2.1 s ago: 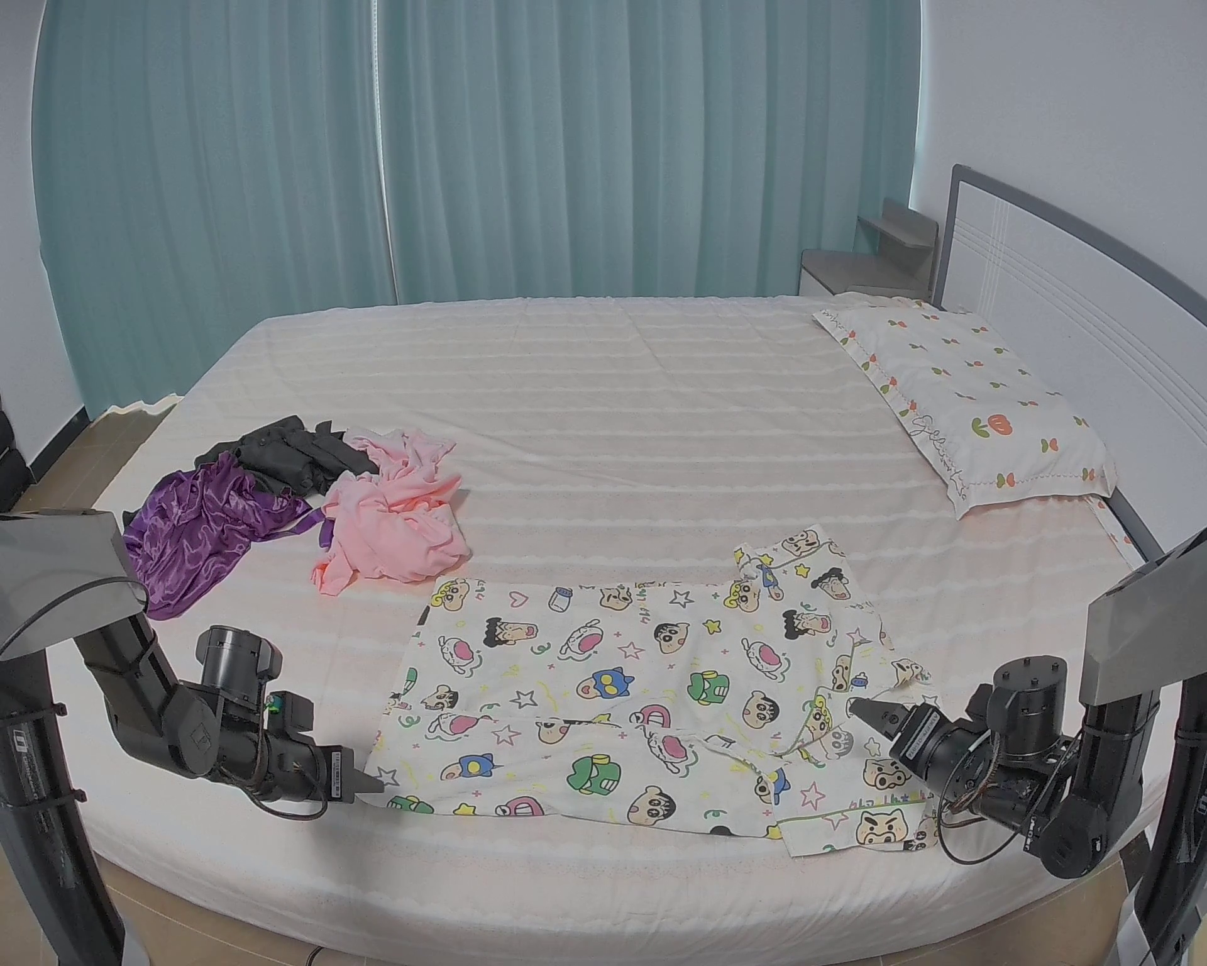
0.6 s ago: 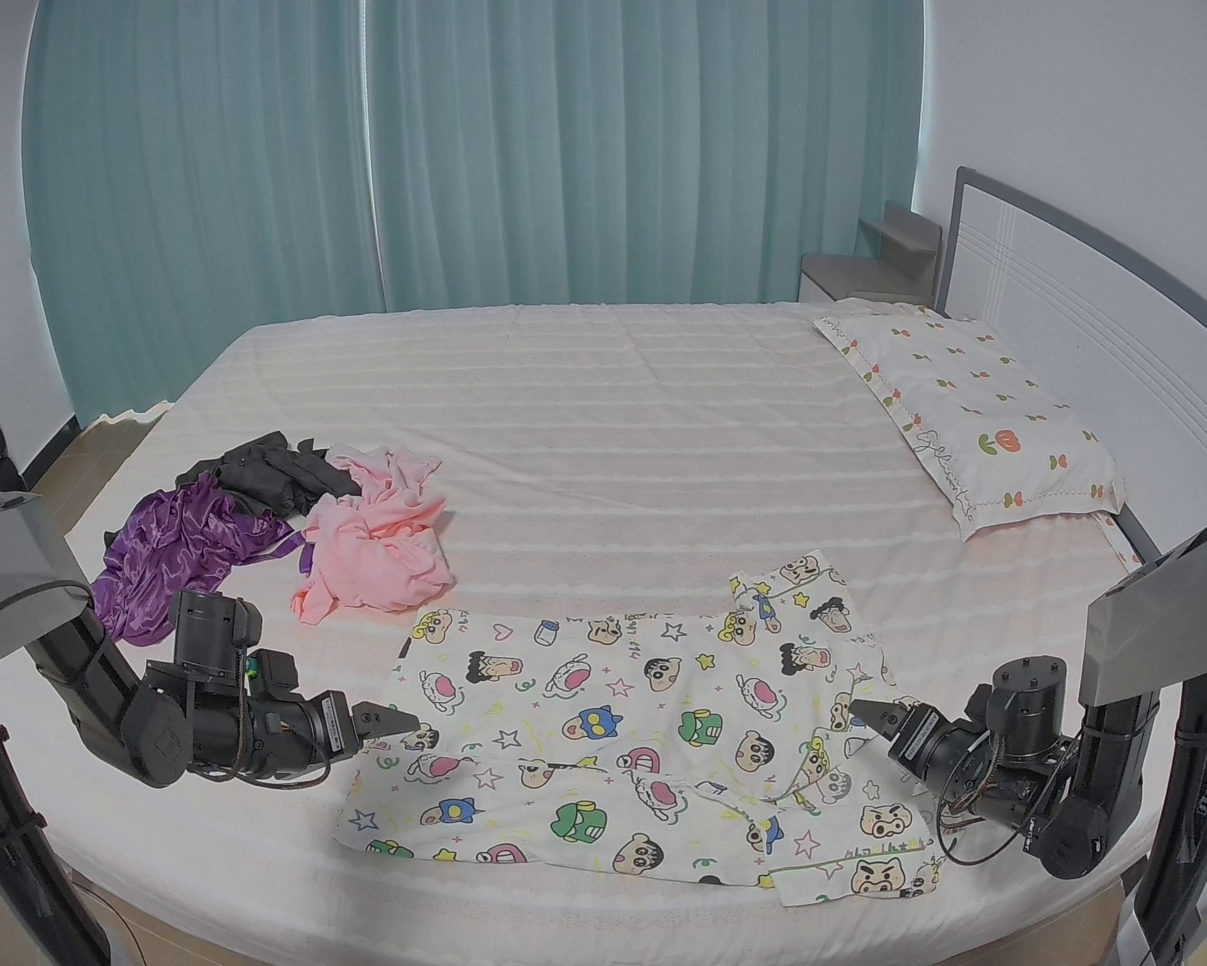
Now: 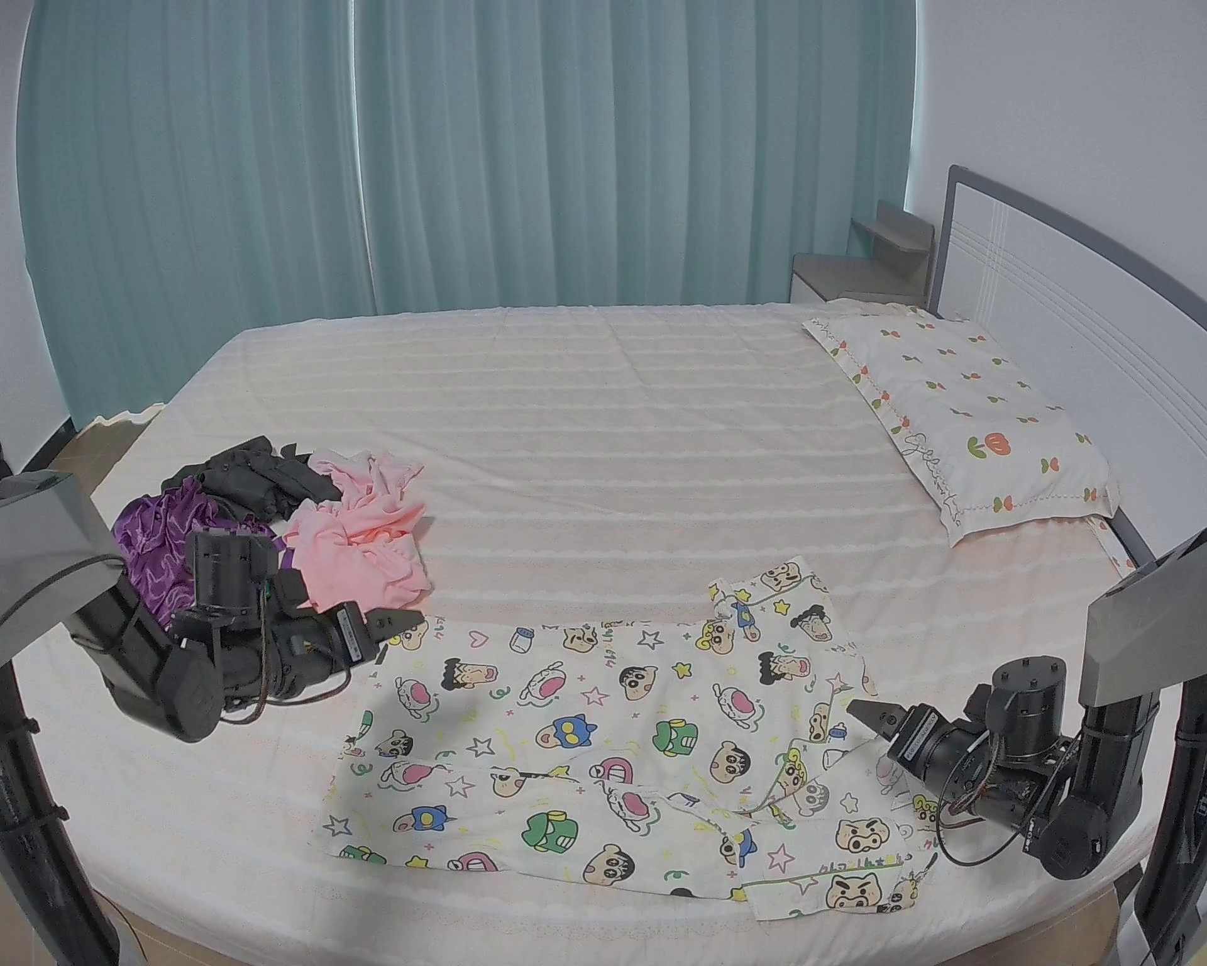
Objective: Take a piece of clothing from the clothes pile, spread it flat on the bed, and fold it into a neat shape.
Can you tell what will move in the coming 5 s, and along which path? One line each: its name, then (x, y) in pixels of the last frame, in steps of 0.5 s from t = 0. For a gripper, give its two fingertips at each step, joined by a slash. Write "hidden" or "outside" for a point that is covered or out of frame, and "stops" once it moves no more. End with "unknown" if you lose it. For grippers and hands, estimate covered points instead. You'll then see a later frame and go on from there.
robot's left gripper: (352, 638)/(416, 609) (377, 596)/(440, 575) (382, 633)/(443, 617) (392, 639)/(452, 623) (389, 629)/(449, 613) (396, 636)/(445, 624) (408, 630)/(411, 629) (408, 623)/(411, 622) (417, 616)/(420, 616) (415, 615)/(418, 614) (403, 598)/(406, 597)
robot's right gripper: (853, 706)/(903, 749) (843, 716)/(895, 757) (843, 728)/(897, 767) (842, 732)/(896, 771) (840, 733)/(895, 771) (837, 735)/(891, 774) (837, 696)/(892, 733) (811, 602)/(869, 639) (794, 586)/(854, 614) (792, 607)/(809, 614) (814, 588)/(816, 589)

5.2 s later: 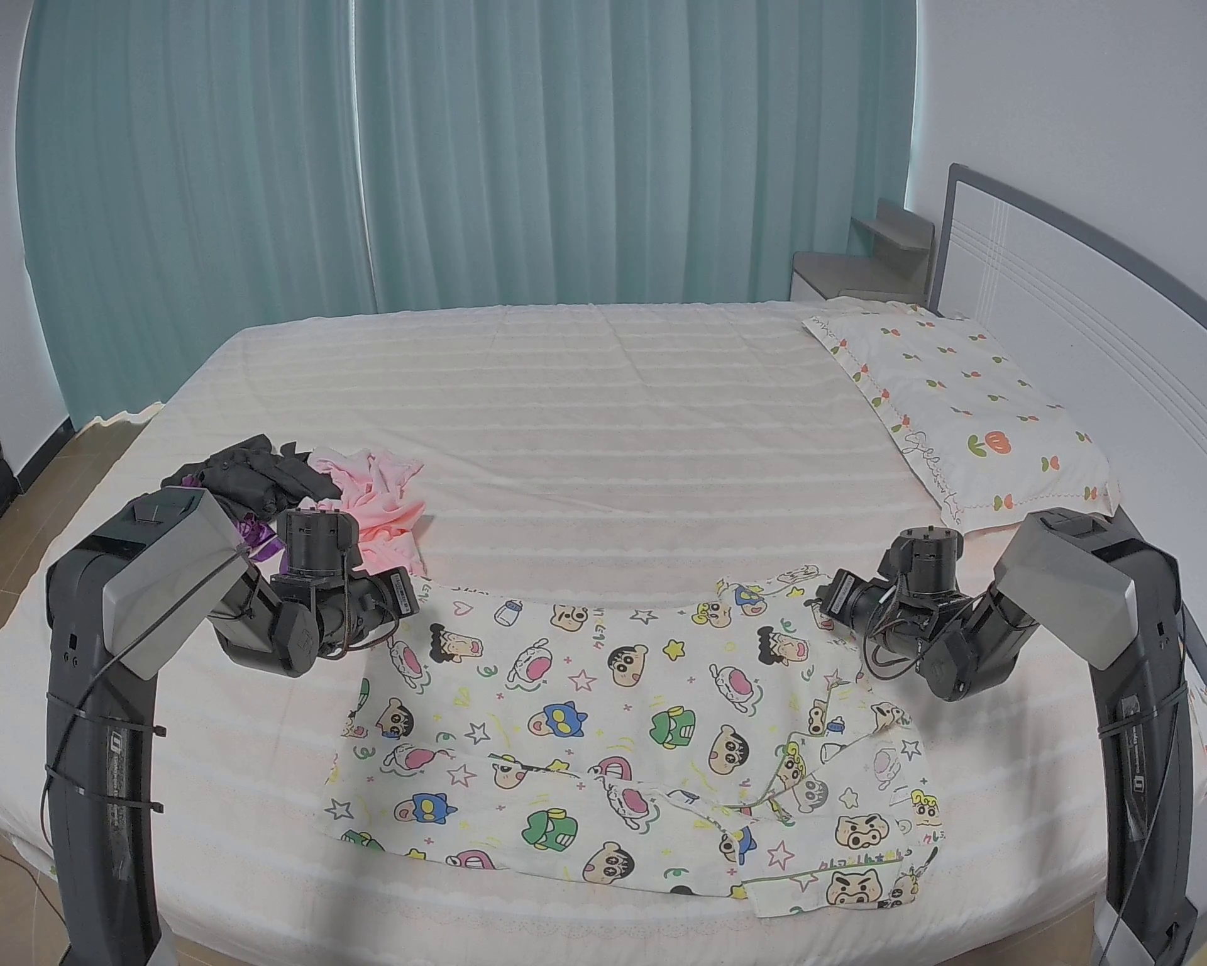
white cartoon-print shirt: (626, 740) (628, 734) (628, 732) (628, 736) (628, 747) (630, 766) (630, 784) stops
robot's left gripper: (398, 591)/(401, 591) (393, 583)/(396, 582) (393, 574)/(396, 573) (390, 582)/(393, 581) (385, 599)/(389, 598) (376, 628)/(379, 627) (372, 669)/(375, 669) (371, 699)/(382, 698) (321, 705)/(390, 690) (308, 716)/(355, 666) (313, 714)/(347, 650)
robot's right gripper: (826, 588)/(829, 589) (833, 573)/(835, 574) (835, 564)/(837, 566) (840, 577)/(843, 578) (850, 611)/(852, 612) (855, 670)/(857, 670) (851, 751)/(853, 751) (846, 776)/(855, 775) (846, 766)/(906, 763) (888, 702)/(943, 710) (772, 632)/(829, 645)

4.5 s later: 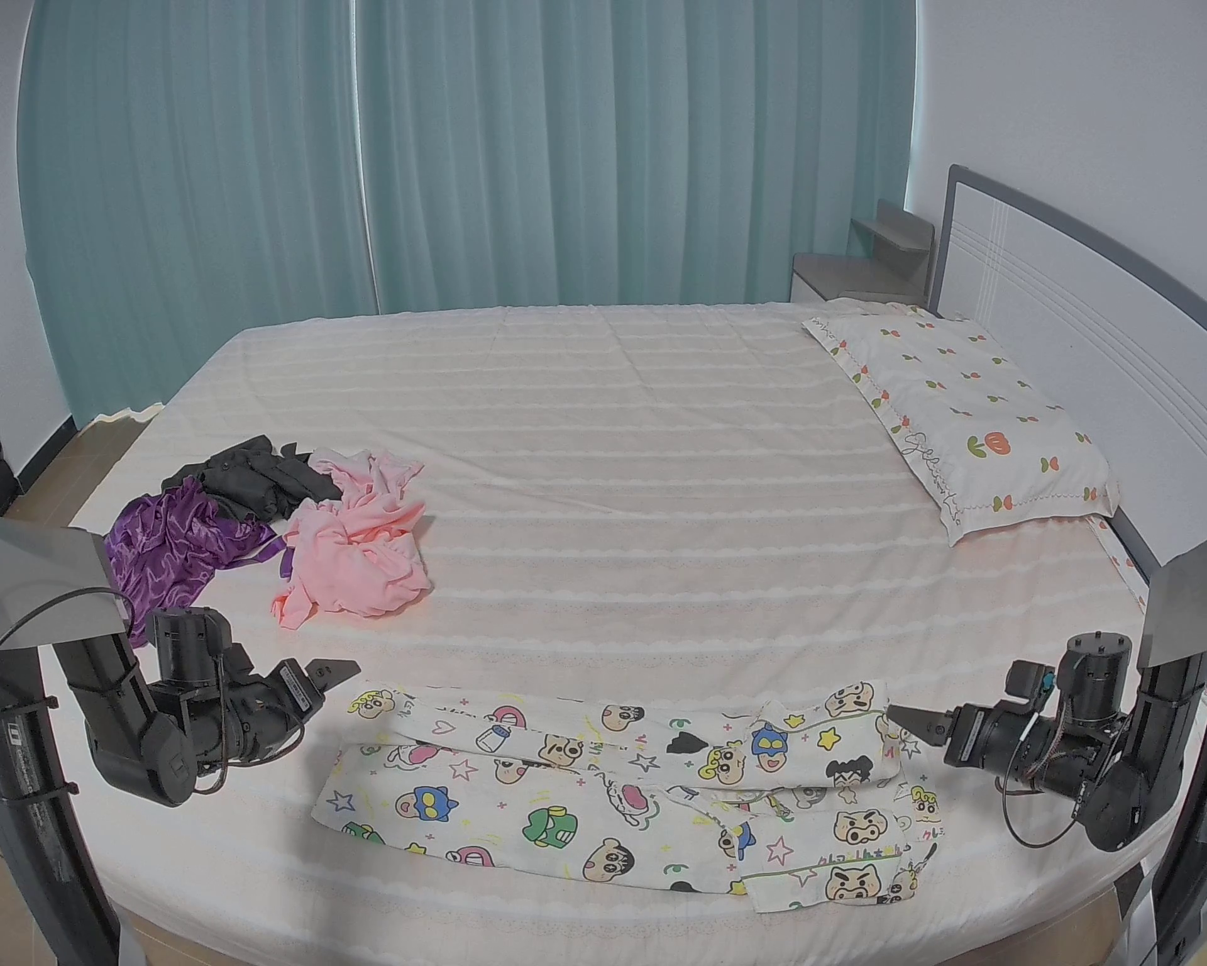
white cartoon-print shirt: (630, 791) (630, 791) (631, 791) (634, 792) (634, 792) (634, 792) (632, 764) (651, 759) (664, 760) stops
robot's left gripper: (308, 716)/(355, 666) (313, 714)/(347, 650) (316, 721)/(351, 658) (318, 726)/(353, 664) (329, 721)/(372, 666) (345, 691)/(407, 656) (349, 690)/(412, 655) (353, 662)/(414, 626) (384, 672)/(448, 647) (398, 674)/(464, 660) (412, 691)/(469, 680)
robot's right gripper: (888, 702)/(943, 710) (772, 632)/(829, 645) (763, 678)/(817, 705) (795, 715)/(851, 743) (814, 652)/(869, 684) (847, 714)/(898, 750) (846, 714)/(896, 749) (845, 715)/(896, 750) (843, 720)/(894, 754) (836, 730)/(889, 763) (835, 732)/(888, 764)

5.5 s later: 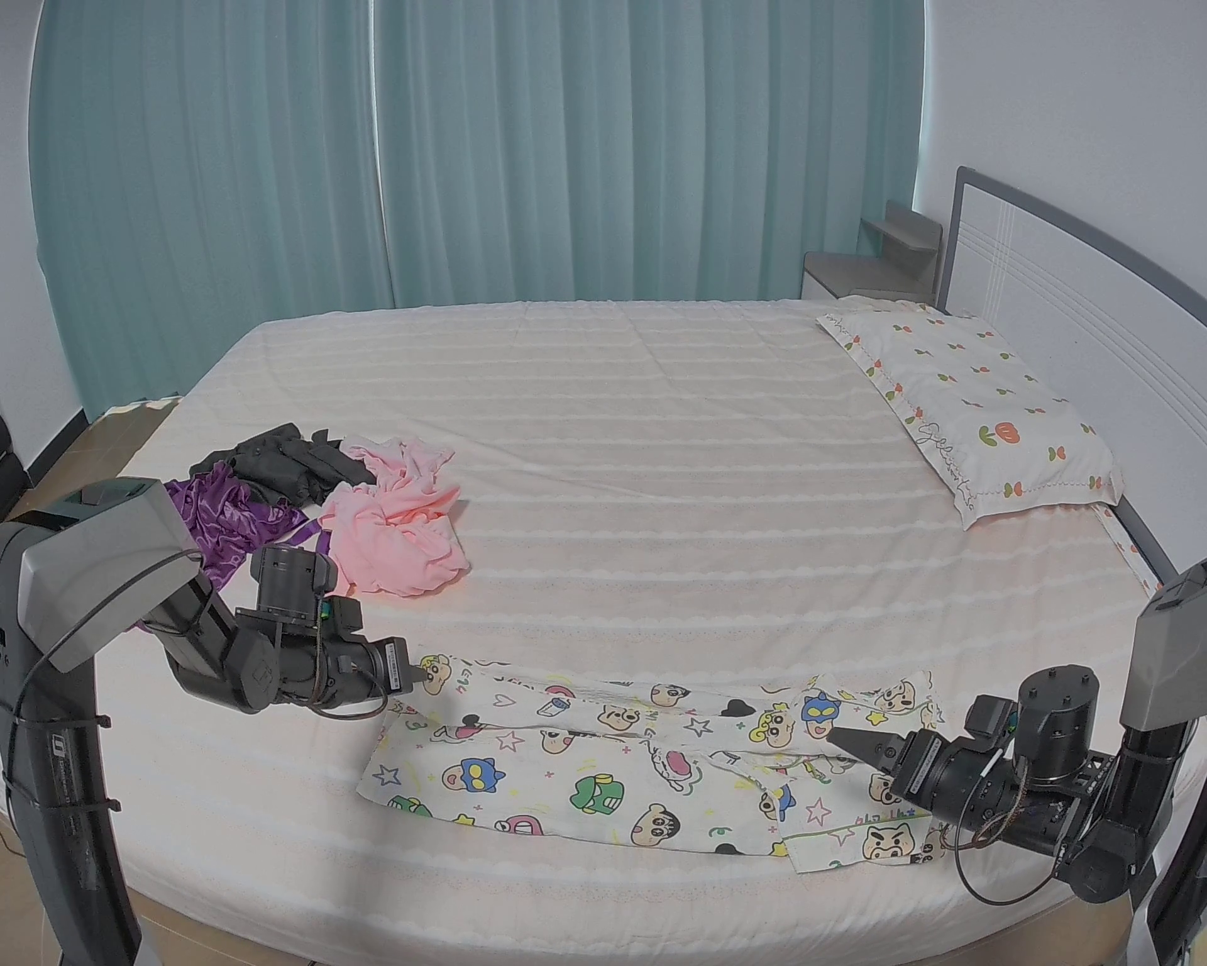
robot's left gripper: (421, 672)/(424, 671) (418, 605)/(422, 604) (422, 629)/(430, 628) (410, 653)/(475, 646) (424, 670)/(463, 666) (433, 653)/(436, 653) (439, 577)/(442, 577) (442, 598)/(445, 598) (411, 679)/(414, 680) (409, 718)/(417, 722) (363, 706)/(428, 713)

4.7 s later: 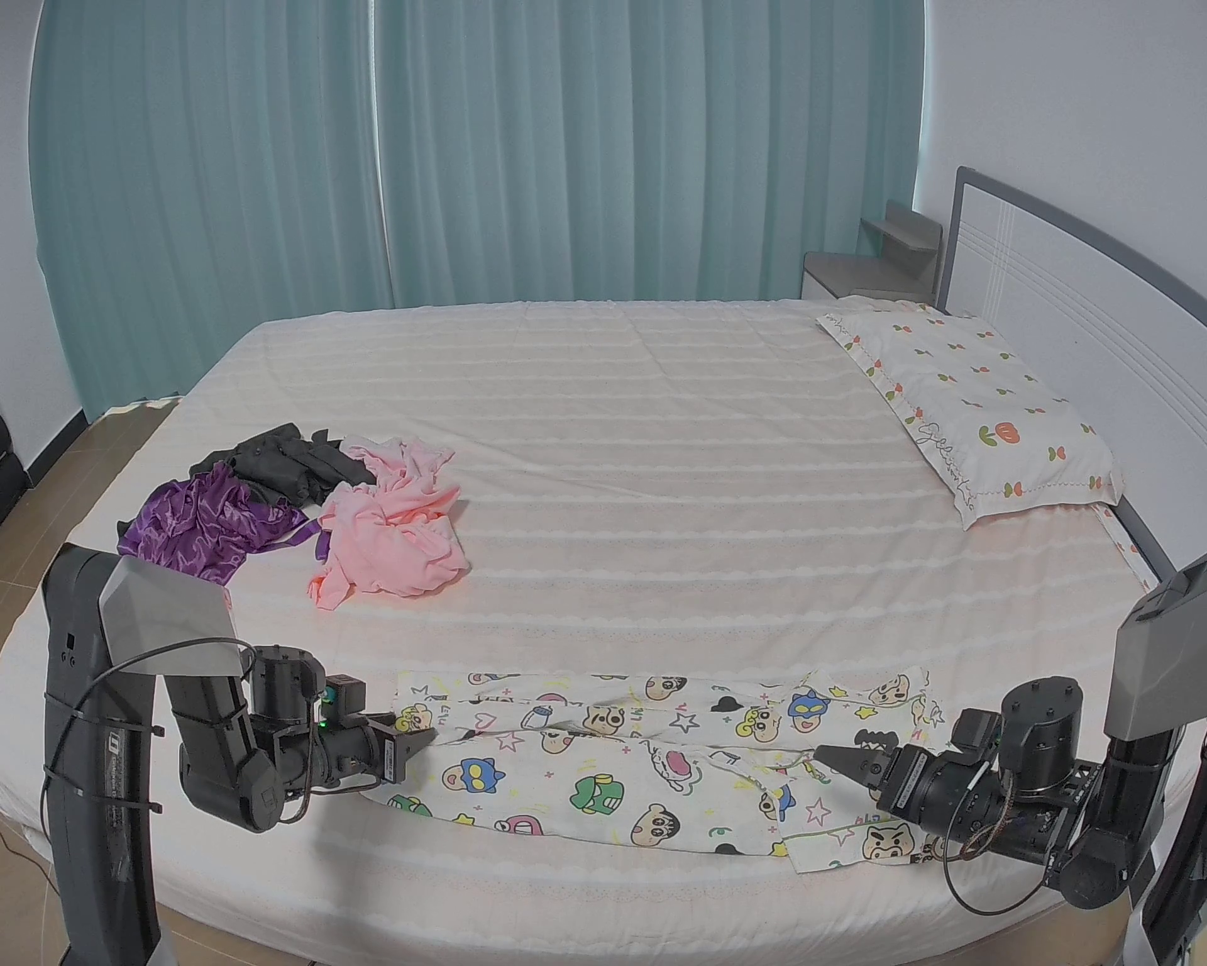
white cartoon-print shirt: (660, 760) (660, 760) (660, 760) (660, 760) (660, 760) (660, 760) (659, 762) (611, 754) (552, 744) (487, 732) (427, 718)
robot's left gripper: (389, 720)/(434, 734) (349, 693)/(411, 689) (390, 720)/(454, 708) (391, 729)/(458, 728) (378, 713)/(446, 712) (375, 716)/(444, 719) (418, 728)/(441, 730) (399, 709)/(404, 709) (327, 668)/(332, 667) (190, 626)/(194, 625) (201, 595)/(205, 594)

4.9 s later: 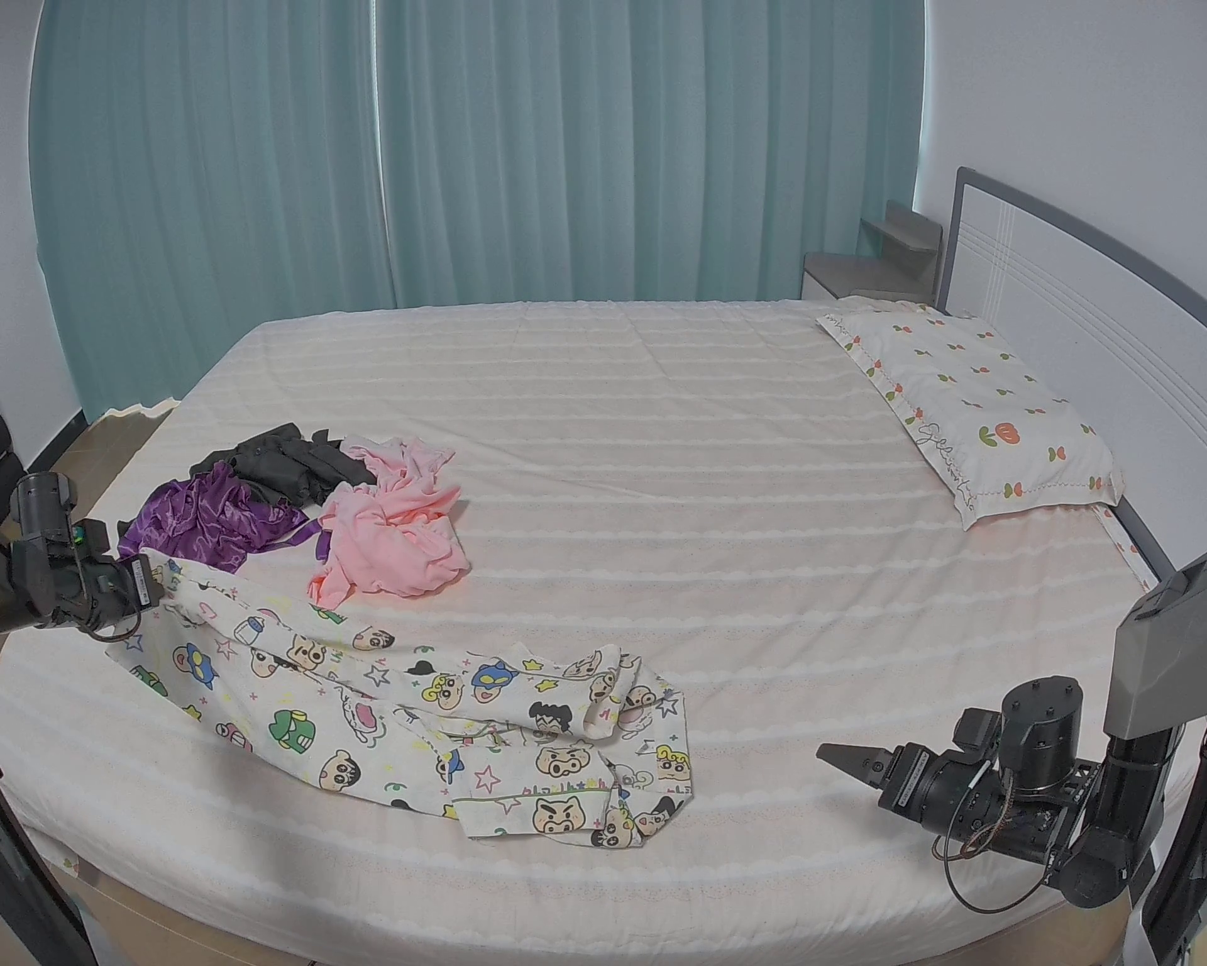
white cartoon-print shirt: (415, 715) (475, 730) (515, 741) (525, 748) (529, 748) (533, 729) (546, 718) (583, 731) (626, 749) (645, 762) (649, 770)
robot's left gripper: (172, 594)/(176, 592) (361, 612)/(367, 612) (536, 639)/(543, 638) (548, 658)/(614, 645) (510, 661)/(606, 631) (471, 672)/(558, 626) (442, 663)/(511, 606) (425, 667)/(484, 604) (428, 663)/(476, 589) (429, 674)/(478, 602) (432, 685)/(482, 616)
robot's right gripper: (824, 749)/(880, 780) (824, 749)/(881, 780) (822, 751)/(879, 781) (821, 752)/(877, 782) (821, 752)/(878, 782) (820, 756)/(877, 786) (818, 746)/(876, 776) (761, 659)/(819, 692) (721, 666)/(785, 691) (727, 674)/(768, 690) (771, 668)/(774, 669)

